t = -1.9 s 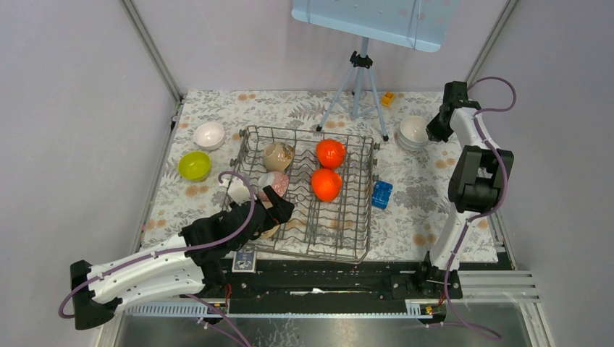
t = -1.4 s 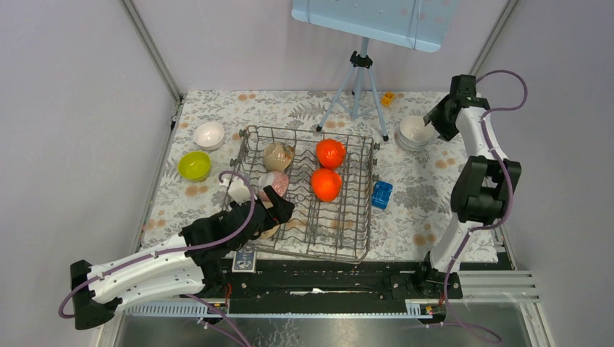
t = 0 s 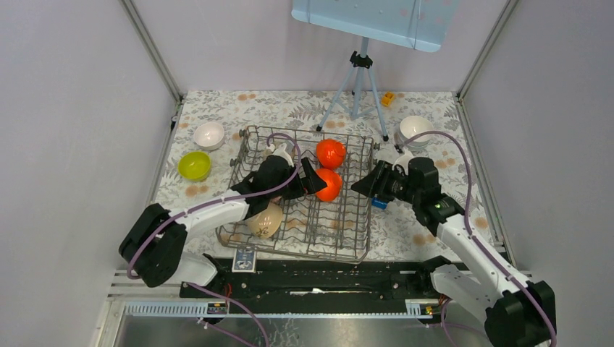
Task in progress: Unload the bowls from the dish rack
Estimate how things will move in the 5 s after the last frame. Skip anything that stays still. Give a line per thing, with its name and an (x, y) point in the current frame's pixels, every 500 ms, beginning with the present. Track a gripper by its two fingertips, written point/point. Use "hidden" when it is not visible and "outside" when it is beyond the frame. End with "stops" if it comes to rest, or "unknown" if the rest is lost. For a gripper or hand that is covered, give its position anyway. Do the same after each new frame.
orange bowl: (326, 185) (326, 185) (326, 185) (328, 183) (329, 183) (330, 183) (330, 184) (329, 184) (330, 172) (328, 185) (323, 207)
robot's left gripper: (306, 189)/(326, 183) (311, 182)/(325, 176) (315, 181)/(326, 176) (320, 182)/(328, 178) (325, 180)/(329, 178) (329, 178)/(331, 177) (331, 182)/(333, 181) (333, 180)/(333, 180) (334, 166)/(335, 166) (330, 180)/(330, 180) (322, 235)/(322, 236)
robot's right gripper: (352, 186)/(361, 189) (341, 180)/(348, 183) (340, 182)/(347, 185) (338, 183)/(345, 186) (338, 183)/(344, 186) (339, 187)/(346, 189) (339, 186)/(346, 189) (342, 184)/(353, 188) (361, 180)/(380, 180) (373, 176)/(393, 174) (367, 164)/(385, 159)

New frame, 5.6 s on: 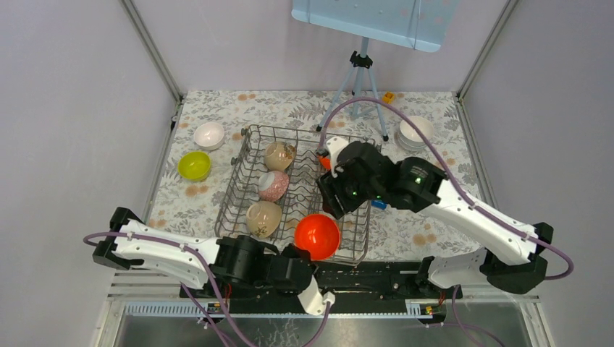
orange bowl: (318, 237) (317, 243) (316, 250) (314, 251) (324, 223) (342, 197) (400, 179) (425, 172) stops
robot's left gripper: (308, 254)/(307, 255) (306, 263)/(306, 263) (305, 269)/(305, 269) (304, 270)/(304, 270) (311, 256)/(298, 281) (305, 221)/(310, 258) (302, 200)/(328, 224) (300, 216)/(327, 228) (294, 224)/(321, 230) stops
robot's right gripper: (324, 208)/(338, 196) (322, 222)/(332, 212) (320, 230)/(329, 221) (324, 235)/(328, 230) (326, 233)/(326, 233) (355, 184)/(355, 184) (425, 172)/(425, 172) (440, 184)/(440, 184) stops

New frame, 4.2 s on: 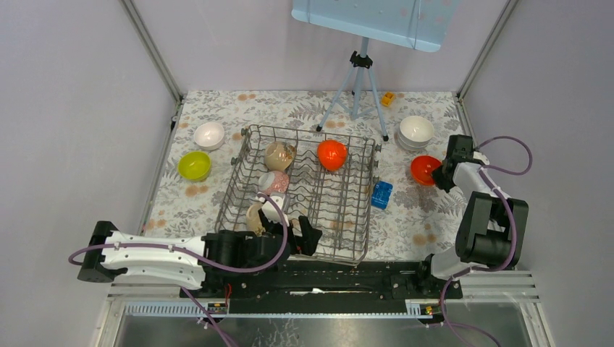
robot's left gripper: (293, 224)/(321, 231) (296, 225)/(323, 233) (296, 225)/(324, 233) (297, 224)/(324, 233) (297, 200)/(325, 207) (309, 162)/(331, 158) (310, 157)/(326, 150) (313, 154)/(327, 147) (318, 156)/(327, 150) stops
robot's right gripper: (438, 184)/(438, 184) (437, 185)/(437, 185) (433, 185)/(437, 191) (430, 168)/(447, 189) (373, 143)/(396, 151) (345, 162)/(366, 167) (342, 156)/(355, 160) (336, 147)/(347, 152) (340, 147)/(349, 153) stops

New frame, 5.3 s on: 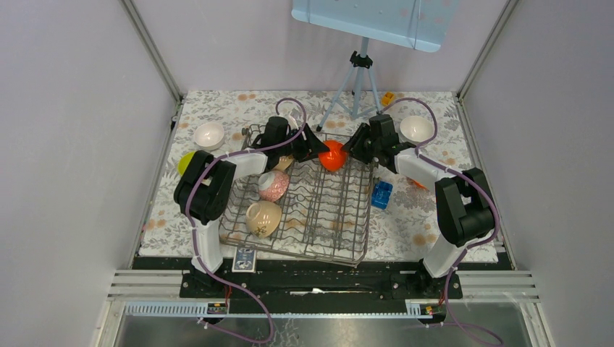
orange bowl: (332, 154) (332, 154) (333, 154) (335, 152) (336, 150) (336, 150) (337, 150) (337, 151) (337, 145) (329, 169) (310, 197)
robot's left gripper: (321, 154)/(329, 148) (320, 153)/(329, 147) (321, 150)/(329, 146) (325, 148)/(331, 145) (334, 148)/(338, 146) (336, 148)/(337, 148) (339, 145)/(339, 145) (338, 149)/(338, 149) (336, 145)/(336, 145) (327, 180)/(327, 180) (307, 226)/(307, 226)
robot's right gripper: (343, 148)/(351, 154) (344, 149)/(352, 155) (344, 150)/(352, 155) (343, 151)/(350, 156) (346, 155)/(353, 160) (347, 155)/(353, 160) (346, 153)/(360, 162) (358, 150)/(376, 159) (364, 161)/(383, 166) (372, 148)/(392, 149) (326, 168)/(347, 160)

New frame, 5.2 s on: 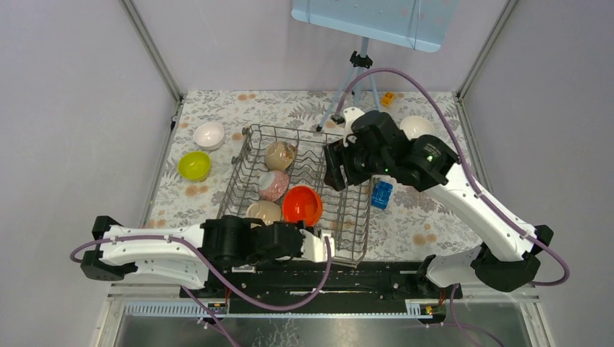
orange bowl: (302, 207) (306, 223) (308, 230) (309, 228) (309, 225) (316, 218) (338, 202) (336, 196) (332, 196) stops
robot's left gripper: (301, 229)/(301, 229) (296, 242)/(296, 242) (298, 247)/(298, 247) (298, 249)/(298, 249) (300, 245)/(298, 252) (296, 218)/(300, 252) (287, 193)/(317, 205) (295, 193)/(323, 184) (303, 198)/(318, 195) (309, 198)/(313, 197) (310, 199)/(311, 198)
robot's right gripper: (325, 181)/(344, 171) (313, 206)/(327, 194) (317, 215)/(327, 205) (318, 221)/(323, 216) (320, 216)/(320, 216) (336, 205)/(336, 205) (360, 194)/(360, 194) (354, 194)/(354, 194) (351, 194)/(351, 194) (348, 193)/(348, 193) (344, 192)/(348, 192)

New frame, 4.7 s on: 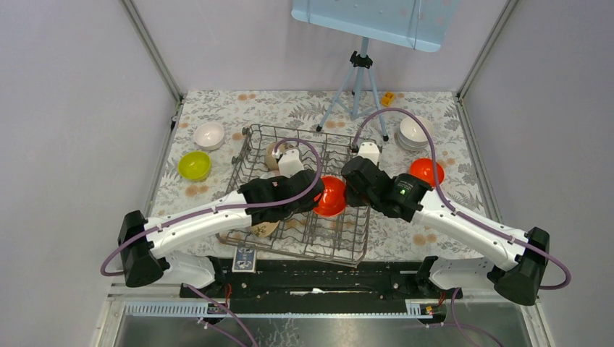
orange bowl: (329, 196) (328, 196) (340, 188) (389, 167) (429, 155) (429, 166) (428, 169) (427, 170) (425, 169) stops
robot's left gripper: (311, 198)/(311, 198) (311, 199)/(311, 199) (301, 200)/(330, 195) (280, 188)/(307, 184) (264, 198)/(290, 193) (265, 203)/(290, 198) (266, 207)/(291, 201) stops
robot's right gripper: (347, 193)/(347, 193) (343, 192)/(349, 192) (353, 191)/(353, 191) (414, 158)/(414, 158) (443, 167)/(443, 167) (442, 179)/(442, 179) (440, 183)/(440, 183) (438, 182)/(440, 184) (436, 179)/(437, 180) (434, 177)/(437, 180) (432, 172)/(439, 179)

